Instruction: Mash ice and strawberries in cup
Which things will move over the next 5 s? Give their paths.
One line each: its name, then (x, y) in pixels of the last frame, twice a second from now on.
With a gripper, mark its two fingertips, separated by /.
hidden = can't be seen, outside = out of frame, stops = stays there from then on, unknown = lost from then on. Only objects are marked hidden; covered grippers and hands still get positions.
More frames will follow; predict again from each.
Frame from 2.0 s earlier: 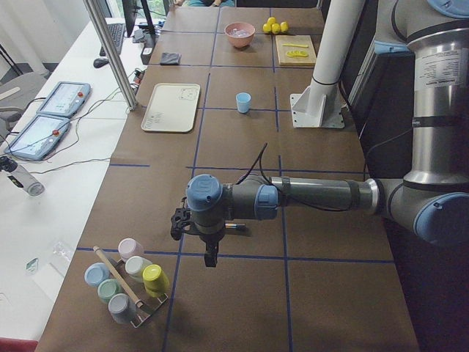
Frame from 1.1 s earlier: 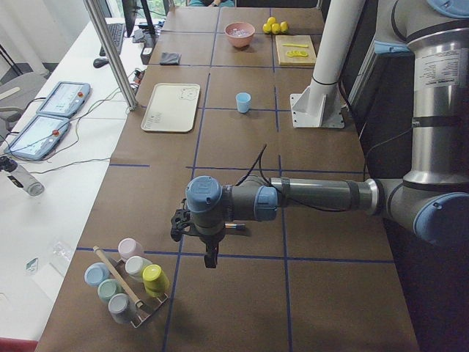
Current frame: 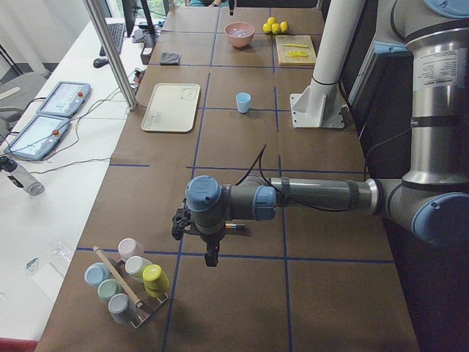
clear ice cube: (234, 33) (234, 33) (234, 33) (234, 33) (234, 32) (232, 30) (231, 30) (226, 32) (224, 44) (228, 56) (234, 68)
robot's left gripper: (215, 262)/(219, 235) (215, 261)/(219, 235) (215, 261)/(219, 235) (215, 260)/(220, 234) (216, 260)/(220, 234) (216, 259)/(220, 234) (216, 259)/(221, 233) (217, 259)/(222, 233) (216, 256)/(221, 231) (216, 247)/(221, 222) (214, 244)/(220, 219)
robot's right gripper: (234, 21)/(233, 15) (233, 30)/(233, 24) (232, 35)/(233, 30) (235, 37)/(236, 33) (237, 38)/(238, 34) (237, 37)/(237, 36) (232, 34)/(233, 32) (227, 35)/(227, 34) (226, 47)/(226, 46) (229, 63)/(228, 61) (236, 72)/(235, 71)

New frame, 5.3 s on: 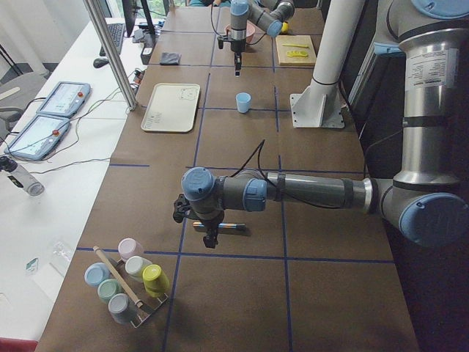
clear ice cube: (237, 76) (239, 84) (242, 92) (243, 97) hidden hidden hidden hidden hidden hidden hidden
robot's right gripper: (239, 79)/(239, 77) (240, 92)/(240, 90) (244, 99)/(244, 96) (244, 101)/(244, 95) (240, 97)/(240, 88) (228, 78)/(228, 69) (225, 51)/(222, 44) (233, 34)/(226, 29) (240, 32)/(233, 28) (244, 37)/(236, 33) (246, 40)/(238, 36)

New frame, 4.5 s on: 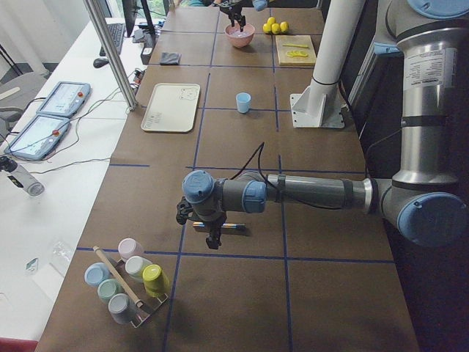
clear ice cube: (241, 34) (241, 34) (241, 34) (240, 33) (238, 31) (238, 43) (238, 58) (239, 72) (241, 82) (243, 91) hidden
robot's right gripper: (243, 37)/(236, 32) (246, 40)/(238, 35) (246, 40)/(239, 37) (243, 40)/(241, 39) (240, 37)/(239, 35) (236, 39)/(236, 38) (237, 59)/(237, 57) (241, 76)/(242, 74) (246, 93)/(246, 90) (246, 98)/(247, 96) (245, 100)/(246, 97)

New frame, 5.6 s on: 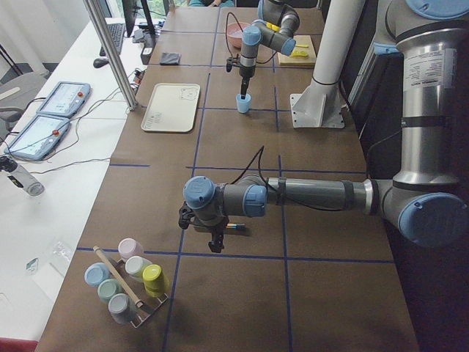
clear ice cube: hidden hidden hidden (245, 34) (245, 34) (245, 34) (245, 34) (243, 33) (237, 31) (231, 29) (229, 42)
robot's right gripper: (244, 102)/(247, 92) (240, 93)/(242, 84) (240, 69)/(239, 61) (241, 49)/(238, 41) (244, 41)/(240, 34) (246, 38)/(242, 32) (248, 39)/(243, 32) (246, 39)/(244, 35) (244, 37)/(243, 36) (235, 35)/(234, 33) (229, 40)/(228, 38)

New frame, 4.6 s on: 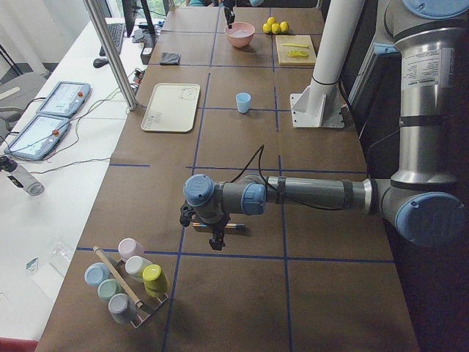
clear ice cube: (230, 29) (229, 46) (230, 62) (236, 79) (243, 95) hidden hidden hidden hidden hidden hidden
robot's left gripper: (222, 245)/(228, 221) (223, 244)/(228, 221) (222, 244)/(227, 220) (222, 243)/(228, 220) (223, 244)/(229, 221) (224, 247)/(230, 223) (224, 247)/(229, 223) (224, 247)/(229, 223) (219, 241)/(225, 218) (212, 236)/(219, 213) (207, 231)/(215, 208)
robot's right gripper: (232, 34)/(231, 32) (229, 45)/(228, 44) (230, 67)/(229, 65) (235, 85)/(235, 82) (244, 100)/(244, 97) (244, 101)/(244, 99) (243, 100)/(243, 97) (243, 101)/(243, 93) (241, 97)/(241, 87) (230, 77)/(230, 68) (225, 49)/(222, 42)

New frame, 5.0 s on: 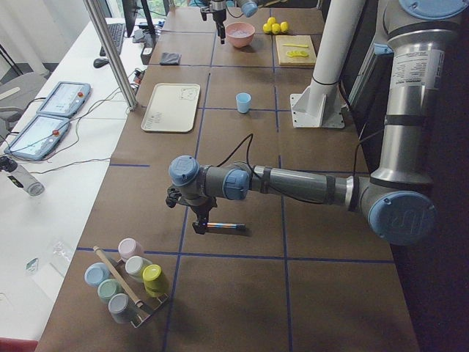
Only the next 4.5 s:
robot's left gripper: (207, 230)/(215, 208) (203, 227)/(212, 205) (199, 225)/(208, 204) (196, 222)/(206, 201) (198, 222)/(206, 200) (205, 213)/(210, 193) (218, 201)/(222, 183) (229, 199)/(232, 182) (233, 200)/(237, 183) (236, 202)/(239, 185)
robot's right gripper: (225, 48)/(222, 41) (229, 25)/(225, 18) (242, 12)/(240, 6) (246, 8)/(245, 2) (247, 8)/(246, 3) stops

